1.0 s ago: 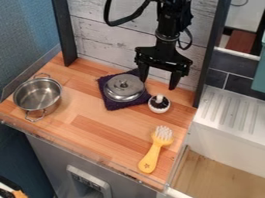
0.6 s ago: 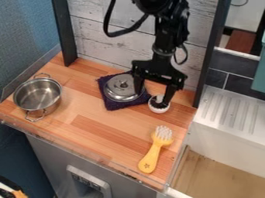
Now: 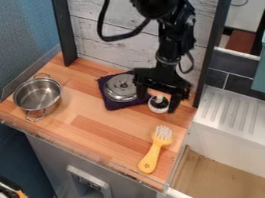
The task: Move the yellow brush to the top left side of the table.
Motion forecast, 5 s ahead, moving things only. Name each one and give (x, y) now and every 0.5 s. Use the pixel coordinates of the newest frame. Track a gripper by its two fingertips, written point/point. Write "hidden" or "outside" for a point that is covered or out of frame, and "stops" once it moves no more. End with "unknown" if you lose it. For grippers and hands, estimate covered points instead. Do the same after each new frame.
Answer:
yellow brush: (156, 149) (156, 149) (156, 149) (156, 149) (159, 146) (159, 140) (152, 134) (132, 117) (111, 100) (91, 83) (85, 80)
black robot gripper: (141, 100)/(171, 112) (138, 124)/(169, 136) (139, 133)/(169, 147) (139, 142)/(167, 155) (146, 147)/(167, 157) (150, 145)/(164, 152) (145, 140)/(158, 146) (125, 124)/(138, 127) (105, 107)/(118, 108) (85, 91)/(98, 90) (79, 88)/(92, 86)

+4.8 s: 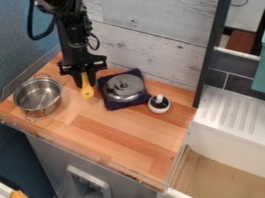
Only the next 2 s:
black robot gripper: (80, 88)/(92, 86) (79, 88)/(90, 86) (75, 89)/(96, 85) (76, 74)/(100, 71) (77, 66)/(103, 63)

